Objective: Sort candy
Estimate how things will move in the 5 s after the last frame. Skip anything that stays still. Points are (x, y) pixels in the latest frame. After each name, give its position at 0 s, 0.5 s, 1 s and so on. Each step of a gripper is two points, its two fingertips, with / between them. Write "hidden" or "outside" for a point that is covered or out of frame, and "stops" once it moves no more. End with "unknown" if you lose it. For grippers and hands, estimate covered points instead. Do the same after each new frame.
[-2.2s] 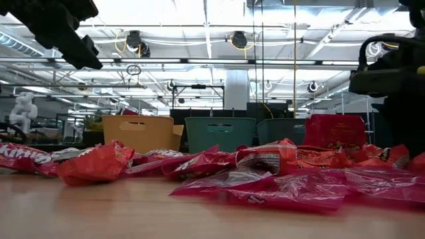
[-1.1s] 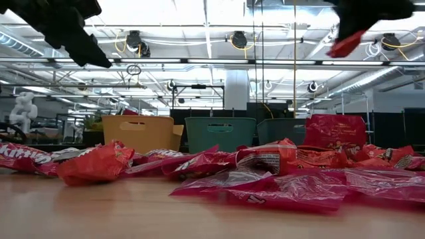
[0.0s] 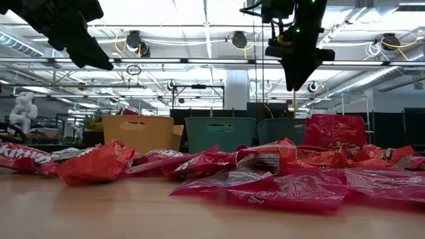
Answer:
red Skittles packet: (416, 164) (416, 164) (416, 164) (416, 164) (416, 162) (418, 157) (364, 78) (286, 50) hidden hidden hidden
robot's left gripper: (113, 68)/(108, 61) (113, 68)/(108, 61) (111, 68)/(106, 59) (111, 68)/(106, 59) (111, 68)/(106, 59) (112, 67)/(107, 58) (113, 67)/(108, 58) (115, 64)/(110, 55) (121, 56)/(117, 46) (124, 59)/(122, 49) (125, 59)/(123, 43)
robot's right gripper: (290, 91)/(296, 90) (309, 63)/(317, 66) (350, 89)/(362, 92) (384, 106)/(400, 111) (405, 158)/(424, 158) (423, 151)/outside (353, 57)/(353, 57) (252, 49)/(252, 49) (224, 99)/(225, 99) (223, 90)/(230, 92) (270, 59)/(279, 61)

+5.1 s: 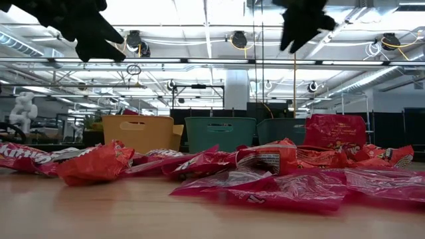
flat pink candy pouch: (166, 165) (166, 165) (166, 165) (163, 160) (160, 154) (157, 149) (151, 64) (140, 77) (153, 112) hidden hidden
puffy orange candy packet: (95, 165) (95, 165) (95, 165) (91, 166) (88, 167) (84, 168) (79, 169) stops
robot's left gripper: (126, 58)/(123, 41) (139, 67)/(136, 52) (181, 56)/(183, 41) (196, 97)/(206, 91) (176, 165)/(185, 180) (177, 138)/(179, 138) (172, 52)/(172, 52) (151, 71)/(151, 71) (159, 108)/(160, 107) (154, 111)/(162, 109) (170, 98)/(180, 92)
robot's right gripper: (283, 50)/(292, 53) (339, 72)/(350, 80) (380, 78)/(387, 85) (398, 68)/(399, 77) (409, 61)/(406, 71) (409, 59)/(405, 70) (402, 56)/(399, 66) (379, 50)/(383, 63) (361, 56)/(371, 70) (353, 61)/(364, 75) (359, 63)/(369, 76)

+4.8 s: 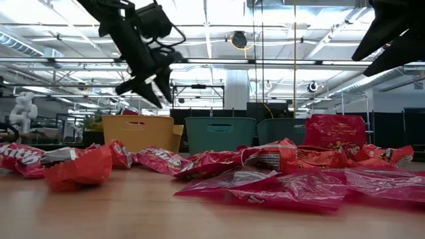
red Skittles packet: (163, 161) (163, 161) (163, 161) (169, 161) (178, 152) (211, 102) (228, 93) hidden hidden hidden hidden
robot's left gripper: (162, 107)/(172, 102) (173, 89)/(182, 81) (171, 89)/(173, 81) (170, 156)/(164, 158) (176, 159)/(176, 160) (222, 77)/(222, 77) (224, 90)/(225, 90) (217, 94)/(223, 91) (213, 97)/(218, 95) (206, 98)/(210, 95) (201, 77)/(207, 71)
robot's right gripper: (354, 61)/(365, 74) (362, 63)/(370, 76) (363, 63)/(368, 75) (363, 63)/(369, 75) (369, 66)/(374, 78) (369, 66)/(373, 78) (367, 65)/(375, 79) (366, 65)/(376, 79) (380, 71)/(382, 81) outside outside

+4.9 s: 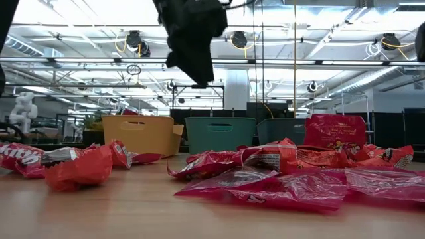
orange candy packet: hidden hidden hidden hidden (324, 89) (303, 99) hidden hidden hidden hidden hidden
robot's left gripper: (205, 86)/(210, 80) (173, 46)/(180, 38) (165, 35)/(171, 25) (150, 68)/(151, 56) (117, 88)/(113, 77) (112, 87)/(106, 78) stops
robot's right gripper: outside outside outside outside (357, 90)/(357, 90) (294, 98)/(294, 98) (288, 99)/(298, 101) (303, 103)/(315, 108) (311, 102)/(325, 107) (373, 77)/(383, 89) outside

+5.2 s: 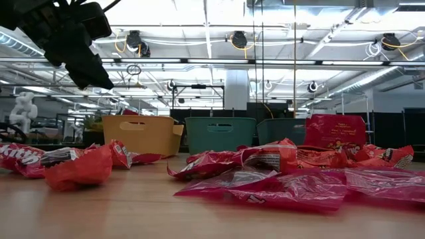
orange and white candy packet: hidden hidden hidden (356, 69) (301, 90) hidden hidden hidden hidden hidden hidden
robot's left gripper: (112, 87)/(106, 78) (115, 84)/(109, 74) (115, 84)/(110, 73) (120, 78)/(115, 67) (122, 79)/(118, 69) (122, 79)/(118, 69) (123, 77)/(119, 67) (125, 77)/(122, 64) (125, 79)/(120, 60) (135, 95)/(134, 81) (140, 140)/(143, 137)
robot's right gripper: outside outside outside (331, 70)/(331, 71) (294, 107)/(295, 107) (286, 113)/(294, 114) (290, 115)/(301, 116) (303, 111)/(314, 112) (332, 83)/(344, 86) (358, 71)/(370, 79) (404, 71)/(414, 81)

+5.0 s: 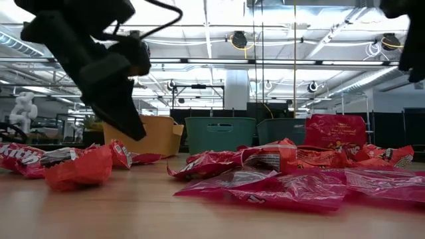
red Skittles packet: (141, 159) (134, 158) (150, 120) (209, 68) (211, 80) hidden hidden hidden hidden hidden hidden
robot's left gripper: (140, 140)/(143, 137) (129, 164)/(134, 167) (160, 114)/(161, 114) (219, 65)/(220, 64) (217, 75)/(217, 75) (218, 89)/(226, 84) (188, 89)/(197, 85) (138, 71)/(150, 66) (131, 80)/(135, 75) (122, 123)/(114, 126) (123, 157)/(111, 162)
robot's right gripper: (404, 71)/(414, 81) outside outside outside outside outside outside outside outside outside outside

